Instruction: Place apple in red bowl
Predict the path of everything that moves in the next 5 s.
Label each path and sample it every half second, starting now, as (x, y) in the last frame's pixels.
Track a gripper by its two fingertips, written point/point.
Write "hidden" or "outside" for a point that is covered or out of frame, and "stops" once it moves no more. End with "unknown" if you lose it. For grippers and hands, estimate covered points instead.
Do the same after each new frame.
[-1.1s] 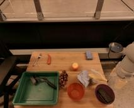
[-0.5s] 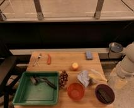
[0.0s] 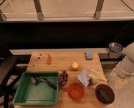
robot's right gripper: (116, 89)/(111, 76) (116, 89)/(111, 76) (116, 89)/(111, 75) (108, 81)/(104, 69) (94, 72)/(91, 61) (85, 71)/(83, 62) (79, 70)/(77, 61) (77, 69)/(74, 61) (77, 69)/(74, 60) (75, 68)/(74, 59) (76, 70)/(74, 62)

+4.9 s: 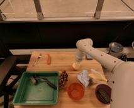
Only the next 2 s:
apple: (75, 66) (76, 66) (76, 65) (77, 66) (77, 74)
robot's right gripper: (76, 69)/(74, 61) (76, 71)/(75, 64) (76, 67)/(75, 65) (78, 66)/(78, 65) (78, 76)/(76, 71)

